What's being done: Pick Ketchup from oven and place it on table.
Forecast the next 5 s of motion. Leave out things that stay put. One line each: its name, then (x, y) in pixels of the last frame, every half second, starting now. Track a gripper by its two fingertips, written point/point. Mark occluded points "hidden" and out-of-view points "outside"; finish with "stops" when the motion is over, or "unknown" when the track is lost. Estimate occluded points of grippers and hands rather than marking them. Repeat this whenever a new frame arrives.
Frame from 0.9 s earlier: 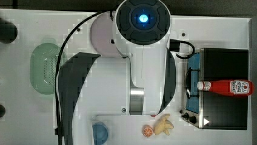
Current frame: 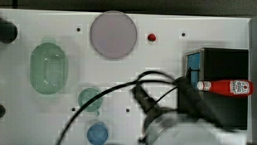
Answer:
red ketchup bottle: (226, 87) (226, 87) (226, 87) (227, 86) (227, 84) (226, 83) hidden hidden hidden (134, 85) (135, 85)
gripper: (170, 119)/(152, 90) (207, 100)/(202, 76) (241, 90)/(239, 65) (232, 100)/(232, 79) (238, 96)/(240, 76) (236, 94)/(237, 80) (193, 69)/(187, 51) (138, 66)/(128, 54) (130, 81)/(121, 71) (140, 85)/(133, 75) (142, 90)/(133, 77)

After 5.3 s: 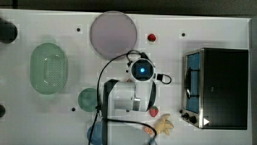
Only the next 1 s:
gripper: (143, 81)/(134, 67) (145, 61)/(131, 42) (150, 61)/(134, 40)

